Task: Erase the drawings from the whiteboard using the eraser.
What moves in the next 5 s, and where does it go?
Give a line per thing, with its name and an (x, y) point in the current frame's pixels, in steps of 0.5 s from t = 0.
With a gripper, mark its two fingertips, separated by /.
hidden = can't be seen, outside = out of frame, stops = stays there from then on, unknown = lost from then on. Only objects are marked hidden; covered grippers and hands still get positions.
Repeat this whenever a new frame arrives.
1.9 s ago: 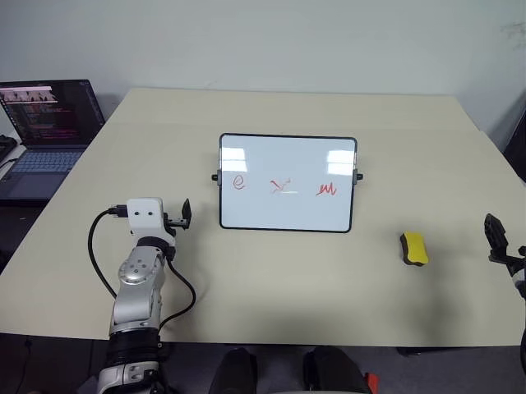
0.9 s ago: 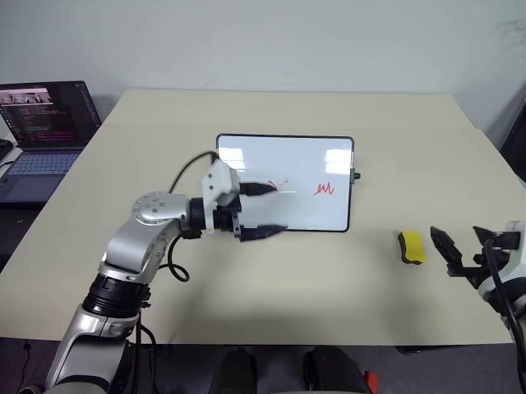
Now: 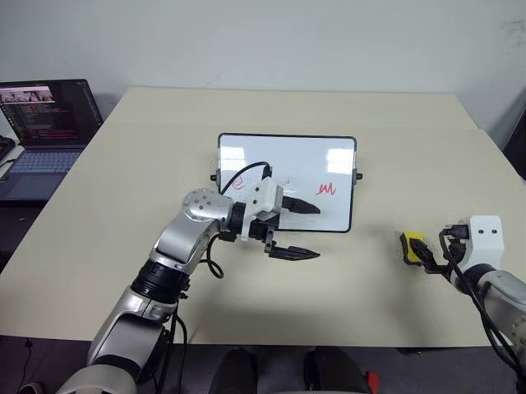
yellow and black eraser: (414, 249) (414, 249) (414, 249) (413, 248) (412, 247) (412, 248) (413, 247) (413, 243) (362, 200) (289, 178) (248, 181)
left gripper: (321, 255)/(321, 212) (320, 257)/(320, 215) (320, 258)/(320, 216) (319, 259)/(319, 217) (319, 259)/(319, 217) (320, 259)/(319, 217) (318, 261)/(316, 219) (297, 256)/(291, 219) (263, 249)/(251, 217) (228, 227)/(208, 200) (219, 226)/(200, 199)
right gripper: (409, 238)/(449, 238) (400, 233)/(436, 235) (402, 236)/(429, 237) (406, 244)/(427, 237) (399, 241)/(421, 235) (395, 237)/(418, 235) (397, 235)/(420, 233) (396, 231)/(420, 229) (341, 196)/(362, 185) (269, 181)/(287, 165) (234, 188)/(249, 170)

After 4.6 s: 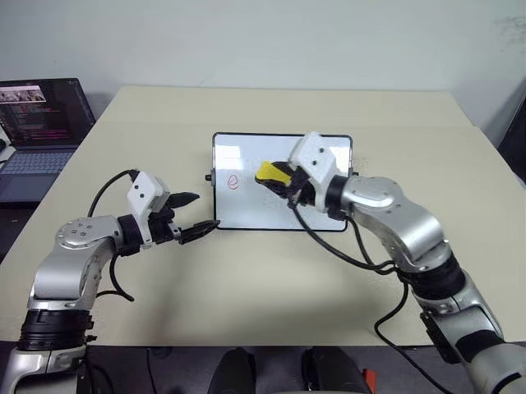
yellow and black eraser: (275, 176) (242, 182) (236, 183) (238, 187) (243, 183) (243, 190) (239, 185) (236, 182) (239, 184) (244, 186) (281, 194)
left gripper: (220, 222)/(200, 196) (219, 227)/(200, 200) (223, 234)/(205, 208) (228, 236)/(210, 209) (231, 237)/(215, 209) (233, 239)/(216, 212) (233, 241)/(217, 213) (234, 241)/(219, 213) (234, 241)/(219, 213) (235, 241)/(219, 213) (237, 239)/(222, 210)
right gripper: (255, 180)/(272, 163) (229, 190)/(243, 172) (227, 190)/(239, 172) (229, 194)/(242, 176) (233, 191)/(246, 172) (233, 198)/(246, 179) (229, 193)/(242, 175) (226, 190)/(239, 172) (229, 191)/(242, 173) (234, 194)/(247, 176) (264, 198)/(281, 183)

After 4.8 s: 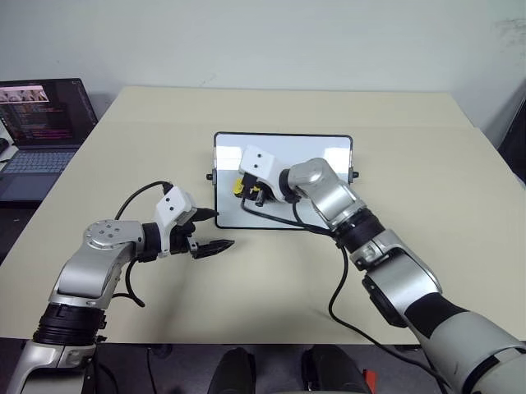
yellow and black eraser: (249, 189) (328, 203) (326, 221) (294, 193) (277, 193) (274, 204) (277, 185) (281, 178) (285, 186) (288, 191) (286, 194)
left gripper: (235, 241)/(219, 213) (241, 235)/(227, 205) (245, 227)/(231, 198) (245, 230)/(232, 202) (242, 237)/(230, 209) (242, 241)/(229, 214) (243, 242)/(230, 214) (245, 241)/(232, 213) (247, 240)/(235, 211) stops
right gripper: (236, 195)/(251, 178) (307, 204)/(327, 190) (310, 222)/(328, 208) (281, 196)/(297, 181) (266, 198)/(280, 181) (263, 209)/(277, 192) (266, 190)/(280, 174) (270, 182)/(284, 167) (274, 191)/(288, 175) (276, 195)/(291, 179) (275, 198)/(290, 183)

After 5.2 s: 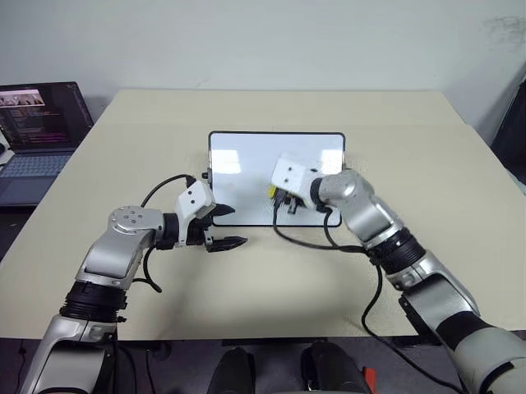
yellow and black eraser: (284, 195) (280, 179) (283, 185) (301, 171) (339, 227) (347, 186) (321, 196) (318, 197) (330, 195) (339, 189) (336, 181)
left gripper: (248, 239)/(236, 210) (248, 240)/(236, 212) (248, 240)/(237, 212) (256, 231)/(243, 203) (277, 227)/(265, 196) (279, 222)/(266, 194) (268, 228)/(255, 200) (270, 228)/(256, 201) stops
right gripper: (272, 199)/(287, 184) (270, 186)/(283, 168) (274, 194)/(284, 176) (284, 172)/(302, 158) (325, 228)/(344, 215) (334, 188)/(351, 175) (308, 199)/(325, 185) (305, 199)/(322, 185) (317, 197)/(334, 183) (327, 190)/(344, 177) (324, 184)/(340, 170)

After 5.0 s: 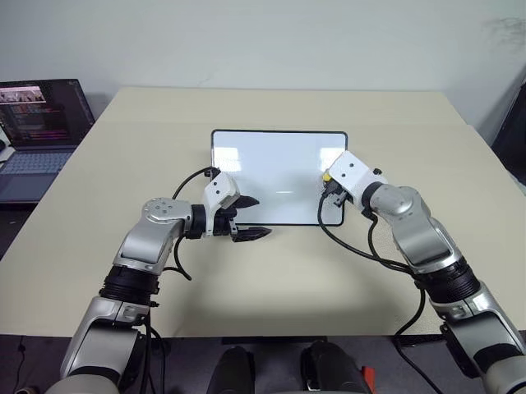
yellow and black eraser: (336, 181) (329, 190) (331, 197) (322, 176) (324, 182) (333, 187) (365, 208) (403, 230) stops
left gripper: (272, 231)/(260, 203) (273, 233)/(261, 204) (273, 233)/(261, 204) (273, 234)/(261, 205) (274, 233)/(262, 204) (282, 226)/(270, 196) (301, 225)/(291, 191) (336, 243)/(333, 202) (332, 242)/(328, 205) (279, 230)/(260, 207) (225, 218)/(193, 209)
right gripper: (324, 184)/(340, 170) (316, 192)/(333, 178) (319, 201)/(335, 186) (309, 178)/(326, 165) (311, 185)/(328, 171) (319, 188)/(337, 175) (350, 205)/(369, 196) (390, 224)/(410, 218) (390, 228)/(412, 223) (389, 241)/(420, 240) (388, 255)/(427, 256)

